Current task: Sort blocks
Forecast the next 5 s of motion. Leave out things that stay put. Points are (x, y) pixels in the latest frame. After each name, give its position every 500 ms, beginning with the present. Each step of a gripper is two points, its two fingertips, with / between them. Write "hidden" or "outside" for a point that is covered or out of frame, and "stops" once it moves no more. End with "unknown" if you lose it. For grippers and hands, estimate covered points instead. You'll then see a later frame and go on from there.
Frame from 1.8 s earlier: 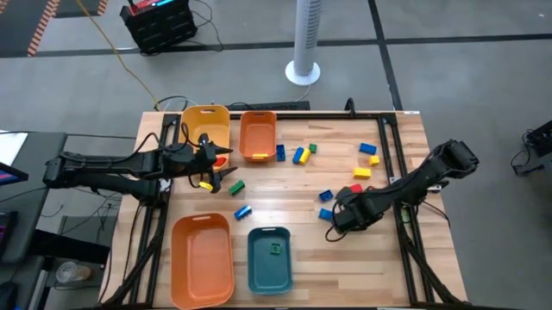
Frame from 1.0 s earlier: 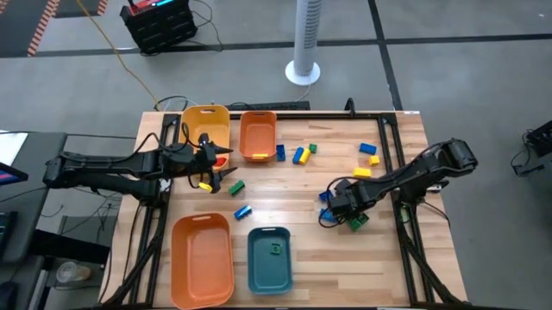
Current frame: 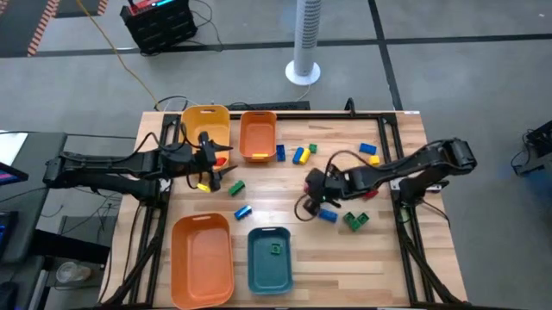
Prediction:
red block: (309, 188) (297, 153) (285, 128) (272, 117) (258, 106) (251, 100) (252, 100) (253, 100) (232, 112) hidden (202, 151)
robot's left gripper: (233, 148)/(238, 164) (231, 126)/(239, 141) (233, 112)/(243, 123) (250, 130)/(254, 140) (257, 108)/(260, 121) (257, 99)/(261, 113) (266, 102)/(269, 109) (265, 103)/(268, 108) (239, 116)/(242, 120) (211, 145)/(217, 147) (210, 145)/(218, 150)
robot's right gripper: (305, 189)/(308, 185) (287, 146)/(289, 141) (287, 126)/(289, 123) (273, 124)/(273, 121) (260, 98)/(260, 96) (249, 101)/(249, 98) (255, 101)/(255, 98) (257, 106)/(257, 101) (280, 102)/(283, 94) (282, 110)/(285, 101) (287, 114)/(289, 106)

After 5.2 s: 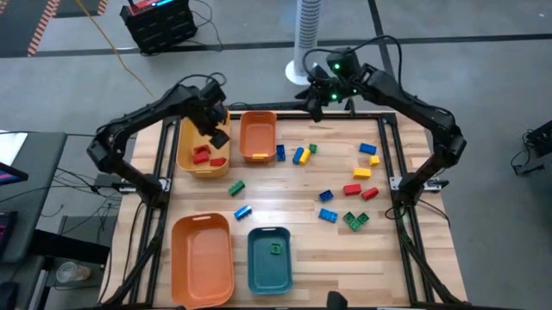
long green block: (236, 187) (236, 187) (236, 187) (236, 187) (236, 187) (237, 189) (242, 195) (262, 214) (279, 242) hidden (280, 261)
small green block: (275, 249) (275, 249) (275, 249) (275, 249) (275, 249) (275, 249) (275, 249) (275, 249) (275, 249) hidden (265, 241)
robot's left gripper: (216, 138)/(223, 146) (240, 163)/(243, 172) (240, 178)/(244, 187) (236, 180)/(241, 191) (238, 178)/(243, 189) (234, 186)/(239, 197) (237, 190)/(238, 194) (263, 195)/(263, 200) (276, 242)/(276, 247) (274, 236)/(277, 248) (280, 156)/(287, 168)
robot's right gripper: (292, 108)/(295, 99) (305, 103)/(311, 95) (320, 114)/(324, 103) (311, 129)/(314, 117) (310, 131)/(313, 119) (310, 132)/(312, 119) (310, 132)/(312, 119) (333, 117)/(337, 105) (337, 111)/(342, 98) (336, 118)/(340, 105) (336, 122)/(339, 110)

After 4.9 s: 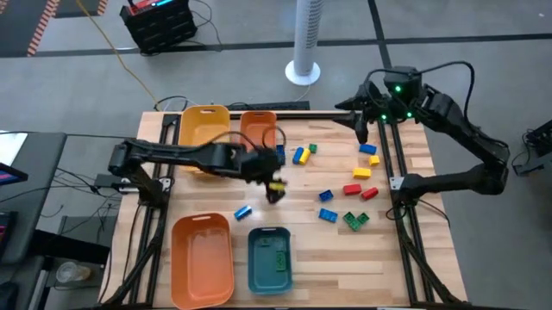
robot's left gripper: (281, 169)/(287, 181) (274, 130)/(282, 143) (272, 126)/(280, 138) stops
robot's right gripper: (333, 119)/(336, 107) (330, 136)/(334, 127) (334, 155)/(339, 146) (327, 158)/(332, 149) (324, 161)/(329, 151) (326, 160)/(331, 150) (327, 159)/(331, 148) (327, 166)/(330, 154) (331, 197)/(332, 185) (330, 193)/(332, 182) (329, 199)/(328, 186)

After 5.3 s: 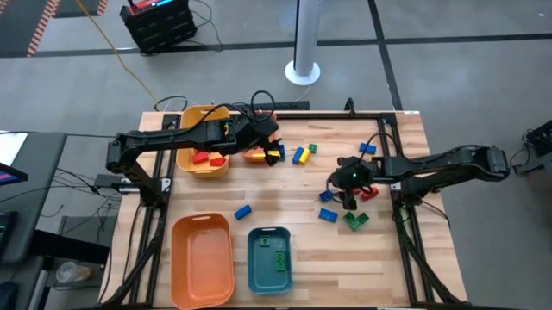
small blue block: (325, 195) (325, 195) (325, 195) (325, 195) (325, 195) (325, 196) (322, 194) (304, 175) (286, 157) (280, 152) (276, 151)
robot's left gripper: (272, 126)/(280, 138) (272, 126)/(280, 138) (272, 126)/(280, 138) (275, 124)/(285, 135) (264, 141)/(272, 151) (263, 151)/(271, 161) (244, 141)/(253, 152) (245, 138)/(252, 150) (256, 127)/(259, 140) (264, 143)/(261, 158) (272, 147)/(269, 161)
robot's right gripper: (329, 194)/(328, 182) (330, 187)/(330, 175) (330, 189)/(330, 176) (330, 194)/(329, 182) (329, 195)/(328, 183) (327, 203)/(324, 191) (327, 205)/(324, 193) (321, 189)/(320, 183) (287, 162)/(288, 158) (276, 158)/(276, 156) (274, 155)/(274, 154)

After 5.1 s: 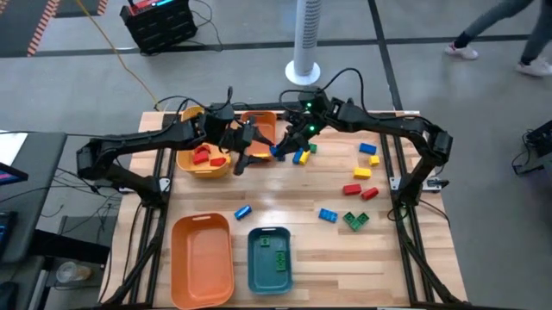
small blue block: (275, 151) (274, 153) (258, 157) (223, 213) hidden hidden (203, 259) stops
robot's left gripper: (274, 147)/(271, 162) (279, 154)/(277, 162) (267, 155)/(266, 160) (223, 215)/(223, 219) (204, 252)/(206, 255) (200, 260)/(204, 266) (204, 246)/(212, 256) (231, 189)/(238, 197) (247, 194)/(253, 203) (244, 206)/(250, 215) (241, 207)/(247, 216)
robot's right gripper: (274, 155)/(274, 154) (274, 157)/(274, 156) (283, 145)/(281, 143) (301, 136)/(305, 129) (302, 150)/(303, 141) (303, 156)/(304, 147) (302, 156)/(304, 146) (296, 150)/(300, 140) (323, 140)/(329, 128) (325, 148)/(331, 135) (324, 152)/(329, 139)

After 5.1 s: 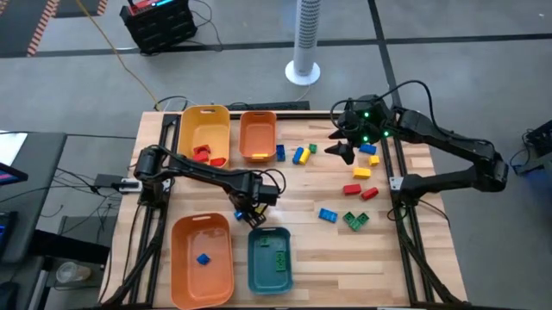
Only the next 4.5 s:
long blue block: (242, 212) (242, 212) hidden (235, 220) hidden hidden (223, 266) stops
robot's left gripper: (240, 208)/(246, 217) (239, 211)/(243, 218) (244, 195)/(246, 199) (235, 222)/(237, 226) (205, 264)/(208, 268) (202, 260)/(206, 263) (204, 249)/(213, 259) (214, 178)/(222, 184) (222, 161)/(229, 169) (222, 161)/(229, 169)
robot's right gripper: (324, 152)/(329, 139) (324, 151)/(328, 138) (325, 147)/(330, 135) (327, 140)/(332, 128) (327, 140)/(332, 127) (327, 141)/(333, 128) (329, 145)/(334, 132) (300, 147)/(305, 135) (309, 150)/(313, 136) (311, 152)/(313, 138)

